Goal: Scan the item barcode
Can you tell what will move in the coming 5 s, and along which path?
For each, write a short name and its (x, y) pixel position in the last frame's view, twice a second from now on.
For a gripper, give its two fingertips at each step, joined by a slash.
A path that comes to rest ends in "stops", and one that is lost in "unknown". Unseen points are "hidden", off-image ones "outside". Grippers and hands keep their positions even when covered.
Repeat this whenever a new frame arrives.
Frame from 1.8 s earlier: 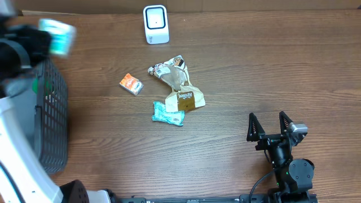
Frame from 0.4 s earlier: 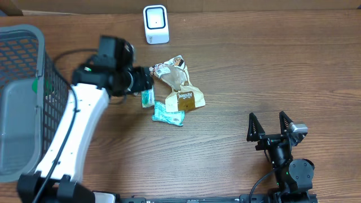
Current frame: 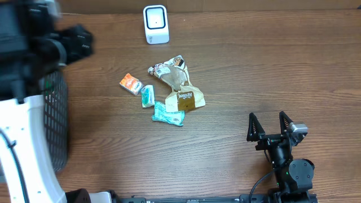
jar with green lid: (43, 88) (43, 88) (43, 88) (43, 88) (43, 88) (44, 84) (48, 66) (90, 75) (121, 107) (128, 116) (128, 112)
robot's left gripper: (67, 48)/(91, 37) outside/(5, 50) (21, 89)/(38, 70) (35, 90)/(54, 74) (38, 90)/(52, 80) (30, 84)/(43, 73) outside/(16, 45) (80, 75)/(101, 68) (114, 105)/(130, 100) (117, 114)/(132, 109) (116, 110)/(135, 103)

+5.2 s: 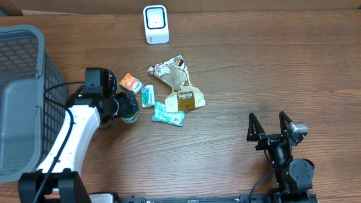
grey plastic basket: (28, 102) (25, 103) (22, 103) (19, 105) stops
robot's left gripper: (114, 112)/(136, 103) (81, 95)/(110, 84) (47, 102)/(77, 88) (30, 104)/(58, 88) (41, 80)/(73, 70) stops
robot's right gripper: (252, 115)/(279, 112) (252, 115)/(279, 112) (252, 115)/(279, 112) (252, 115)/(279, 112) (252, 115)/(279, 112) (252, 115)/(279, 112) (252, 115)/(279, 112) (252, 115)/(279, 112) (245, 119)/(271, 112) (234, 92)/(259, 84) (195, 56)/(217, 49)

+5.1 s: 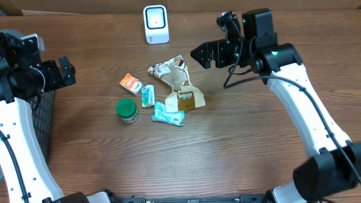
beige and brown snack pouch: (178, 84) (177, 86) (175, 89) (173, 90) (173, 90) (174, 91) (192, 87) (211, 85) (216, 85) stops
robot's right gripper: (193, 55)/(213, 49) (174, 80)/(180, 79) (177, 93)/(180, 92) (175, 79)/(189, 77) (175, 81)/(187, 78) (161, 97)/(170, 94) (183, 92)/(193, 91) (204, 87)/(219, 87) (187, 97)/(201, 90) (181, 105)/(192, 96) (171, 110)/(180, 102)

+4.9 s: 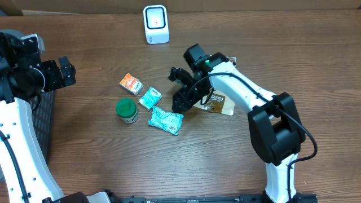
robot's right gripper: (174, 110)/(183, 101) (169, 110)/(178, 102) (169, 109)/(178, 101) (169, 109)/(178, 101) (169, 109)/(178, 101) (169, 109)/(178, 101) (169, 110)/(178, 101) (171, 108)/(181, 100) (171, 90)/(182, 82) (172, 103)/(180, 97) (167, 119)/(168, 117)

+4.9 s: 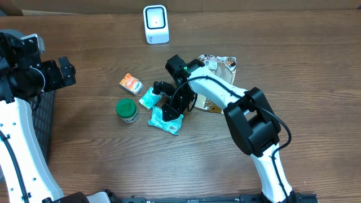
large teal wipes packet: (166, 120) (169, 112) (178, 83) (182, 64) (176, 38) (155, 3) (156, 8) (155, 1) (168, 19) (194, 58) (194, 90)
robot's right gripper: (166, 120)/(170, 114) (170, 114)/(170, 114) (181, 82)/(181, 82) (192, 64)/(192, 64) (188, 30)/(188, 30) (164, 2)/(164, 2) (160, 14)/(160, 14) (162, 3)/(162, 3) (179, 12)/(179, 12) (199, 74)/(199, 74) (193, 94)/(212, 95)

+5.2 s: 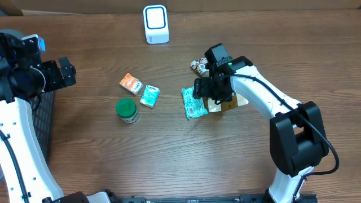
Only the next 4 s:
robot's right gripper: (195, 97)/(215, 98) (195, 89)/(214, 88) (195, 89)/(214, 88) (195, 89)/(214, 87) (196, 88)/(215, 87) (192, 76)/(208, 75) (161, 79)/(169, 80) (155, 94)/(162, 96) (154, 95)/(156, 96)

